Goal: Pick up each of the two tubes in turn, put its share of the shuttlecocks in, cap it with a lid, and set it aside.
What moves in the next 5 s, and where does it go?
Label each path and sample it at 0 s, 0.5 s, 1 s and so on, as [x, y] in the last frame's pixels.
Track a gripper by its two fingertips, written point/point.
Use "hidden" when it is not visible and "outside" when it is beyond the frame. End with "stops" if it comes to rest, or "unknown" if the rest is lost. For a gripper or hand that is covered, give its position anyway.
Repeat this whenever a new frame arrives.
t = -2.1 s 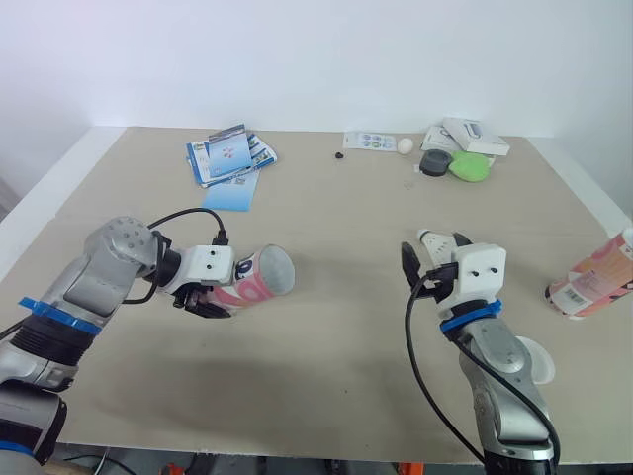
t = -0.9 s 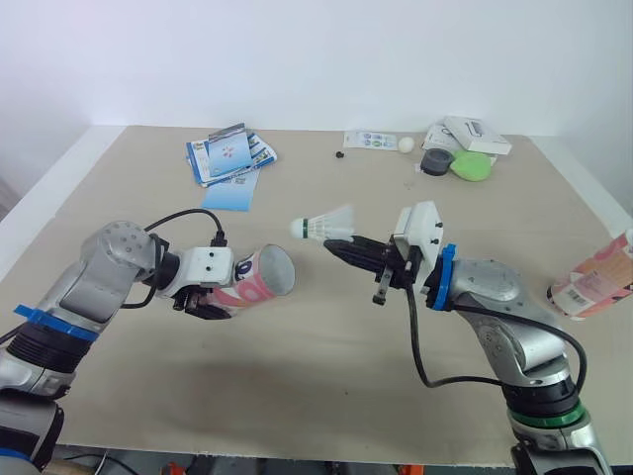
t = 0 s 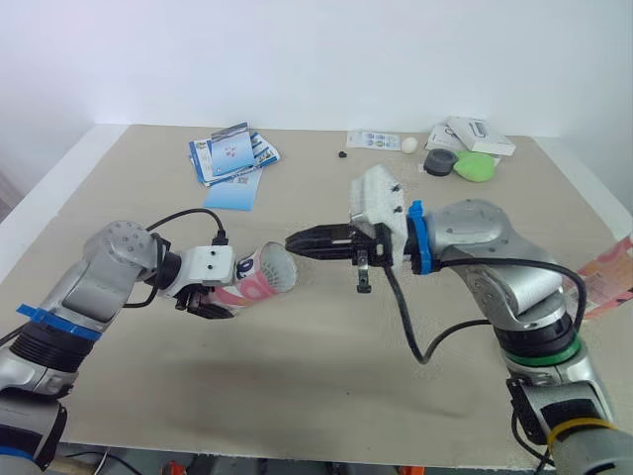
pink patterned tube: [249, 279] [248, 278] [250, 277] [295, 254] [340, 260] [347, 264] [348, 264] [353, 263] [359, 262] stops
white shuttlecock: [274, 269] hidden [275, 265] [305, 235] [341, 241] [349, 245] [351, 245] [356, 244] hidden hidden hidden
white round plastic lid: hidden [527, 360] hidden [543, 371] [542, 366] [545, 366] [518, 343] [449, 286] [365, 227] [367, 234] [369, 237]
left gripper: [234, 316]/[229, 285] [233, 314]/[228, 284] [235, 313]/[230, 283] [301, 296]/[286, 267] [360, 293]/[331, 272] [363, 298]/[335, 276] [363, 298]/[335, 276] [366, 297]/[338, 275] [371, 296]/[343, 274] stops
right gripper: [285, 248]/[286, 239] [266, 265]/[266, 258] [275, 264]/[275, 257] [363, 283]/[364, 257] [500, 342]/[512, 302] [529, 360]/[543, 324] [511, 331]/[518, 312] [444, 268]/[447, 260] [355, 207]/[357, 199] [357, 215]/[357, 207] [360, 222]/[359, 215]

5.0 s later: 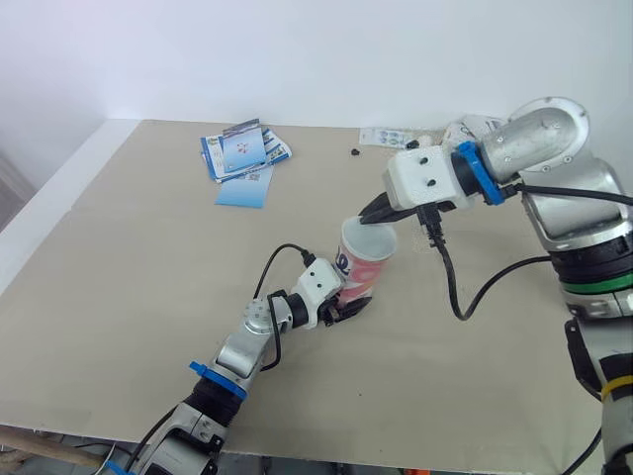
white round plastic lid: [369, 237] [368, 237] [368, 236] [370, 236] [371, 236] [370, 238] [370, 236] [377, 225] [376, 229] [367, 230] [378, 217]
right gripper: [360, 222]/[359, 215] [361, 222]/[360, 215] [362, 223]/[361, 216] [365, 223]/[363, 216] [367, 224]/[365, 217] [366, 226]/[364, 219] [362, 219]/[360, 212] [369, 207]/[367, 200] [362, 215]/[360, 208] [354, 214]/[351, 207] [366, 198]/[363, 191]

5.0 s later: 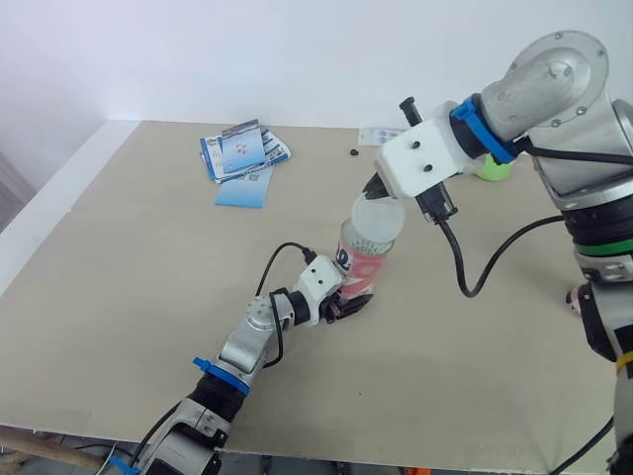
white round plastic lid: [378, 217] [379, 227] [379, 227] [382, 225] [381, 225] [376, 227] [372, 230] stops
right gripper: [366, 198]/[363, 191] [366, 208]/[363, 201] [366, 208]/[362, 201] [369, 211]/[366, 204] [364, 214]/[361, 207] [356, 217]/[353, 210] [351, 223]/[347, 215] [345, 229]/[341, 220] [344, 237]/[329, 212] [348, 238]/[321, 192] [347, 215]/[333, 188]

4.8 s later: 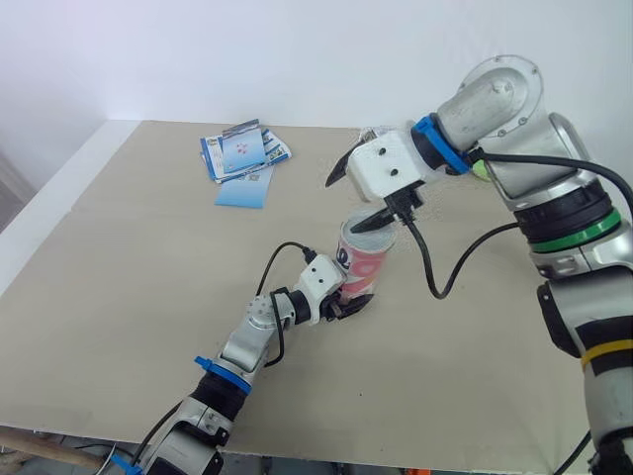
pink patterned tube: [364, 260] [364, 259] [364, 260] [362, 261] [358, 263] [351, 267] [345, 269] [351, 269] [357, 264] [362, 263] [364, 264]
white round plastic lid: [368, 233] [369, 232] [368, 233] [366, 235] [362, 237] [354, 242] [348, 244] [354, 244] [360, 240] [367, 238] [369, 240]
left gripper: [375, 294]/[347, 271] [375, 294]/[347, 271] [375, 294]/[347, 272] [374, 295]/[346, 272] [370, 296]/[343, 274] [364, 300]/[336, 278] [359, 303]/[331, 281] [365, 303]/[337, 280] [371, 299]/[343, 276] [375, 297]/[347, 275] [375, 299]/[348, 276]
right gripper: [350, 231]/[325, 187] [349, 220]/[342, 205] [353, 239]/[349, 233] [350, 243]/[347, 237] [346, 246]/[342, 240] [338, 251]/[335, 245] [332, 255]/[329, 249] [336, 254]/[333, 248] [344, 239]/[340, 234] [360, 234]/[356, 228] [367, 245]/[363, 239]

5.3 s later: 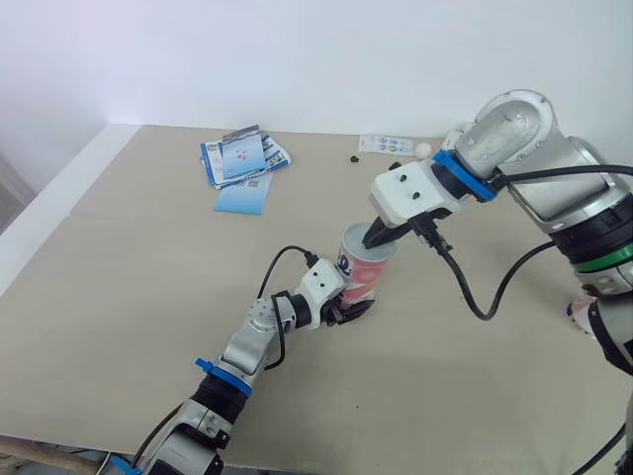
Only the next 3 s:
pink patterned tube: [364, 265] [365, 265] [366, 265] [392, 262] [424, 257] [489, 260] [558, 267]
white round plastic lid: [369, 241] [371, 240] [373, 239] [403, 235] [442, 230] [515, 238] [591, 249]
left gripper: [375, 300]/[347, 276] [348, 305]/[327, 274] [322, 311]/[308, 272] [322, 289]/[307, 249] [329, 262]/[312, 220] [355, 261]/[336, 219] [385, 276]/[365, 233]
right gripper: [366, 248]/[362, 242] [371, 276]/[374, 255] [376, 303]/[385, 268] [382, 297]/[403, 269] [389, 282]/[423, 267] [438, 279]/[477, 272] [500, 282]/[539, 279]

